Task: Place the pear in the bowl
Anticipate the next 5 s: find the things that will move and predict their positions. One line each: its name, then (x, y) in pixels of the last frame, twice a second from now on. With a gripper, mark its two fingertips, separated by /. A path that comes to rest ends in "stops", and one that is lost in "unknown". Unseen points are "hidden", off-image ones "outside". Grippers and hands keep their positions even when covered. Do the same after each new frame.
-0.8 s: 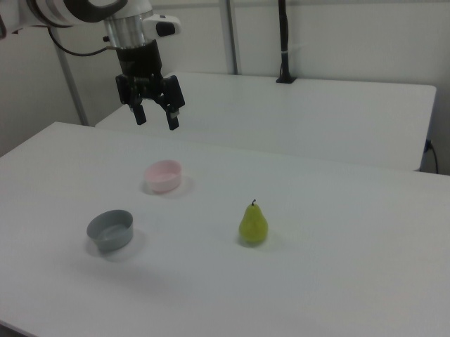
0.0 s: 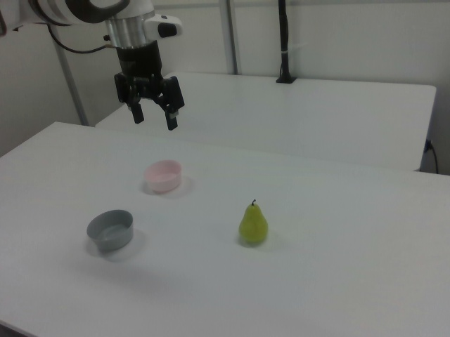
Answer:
green pear: (253, 225) (253, 225) (253, 225) (253, 225) (253, 225) (253, 225) (253, 225) (253, 224) (254, 222) (236, 197) (212, 163)
gripper: (172, 128)/(142, 122) (173, 127)/(142, 121) (183, 130)/(150, 124) (226, 149)/(191, 143) (252, 194)/(218, 189) (264, 214)/(231, 211) (269, 223)/(236, 221) (267, 227)/(238, 226) (265, 227)/(242, 227) (262, 190)/(237, 189) (234, 156)/(211, 156)

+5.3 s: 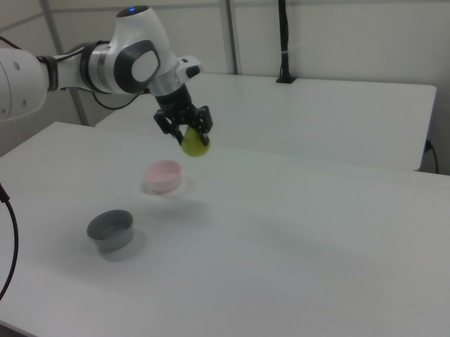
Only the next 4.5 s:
green pear: (195, 140) (176, 138) (157, 136) (158, 148) (159, 159) (160, 171) stops
gripper: (208, 144)/(186, 144) (175, 136)/(155, 137) (166, 139)/(147, 140) (168, 159)/(150, 159) (166, 165)/(148, 166) (168, 163)/(145, 164) (170, 151)/(145, 152) (169, 116)/(141, 109) (164, 135)/(135, 125) (164, 138)/(135, 127)

